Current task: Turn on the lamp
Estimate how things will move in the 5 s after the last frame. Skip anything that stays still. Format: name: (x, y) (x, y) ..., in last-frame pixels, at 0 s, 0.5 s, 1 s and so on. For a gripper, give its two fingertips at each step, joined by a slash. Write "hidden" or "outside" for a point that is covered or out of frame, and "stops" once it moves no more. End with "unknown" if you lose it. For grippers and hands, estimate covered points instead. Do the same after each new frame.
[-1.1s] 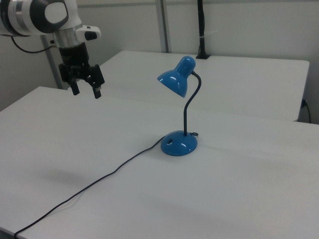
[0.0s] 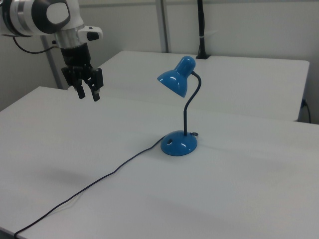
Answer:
gripper: (98, 100)/(84, 98) (92, 101)/(91, 100) (108, 103)/(107, 103) (134, 127)/(134, 127) (151, 139)/(151, 139) (166, 137)/(166, 137) (170, 138)/(170, 138) (171, 138)/(171, 138) (172, 138)/(172, 138) (159, 131)/(159, 131) (127, 122)/(127, 122)

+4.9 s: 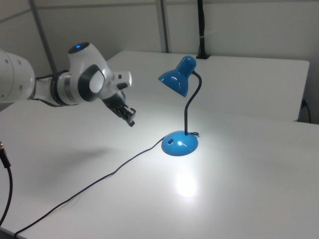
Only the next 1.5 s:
gripper: (133, 125)/(133, 125) (110, 117)/(110, 116) (98, 108)/(96, 108) (106, 103)/(87, 103)

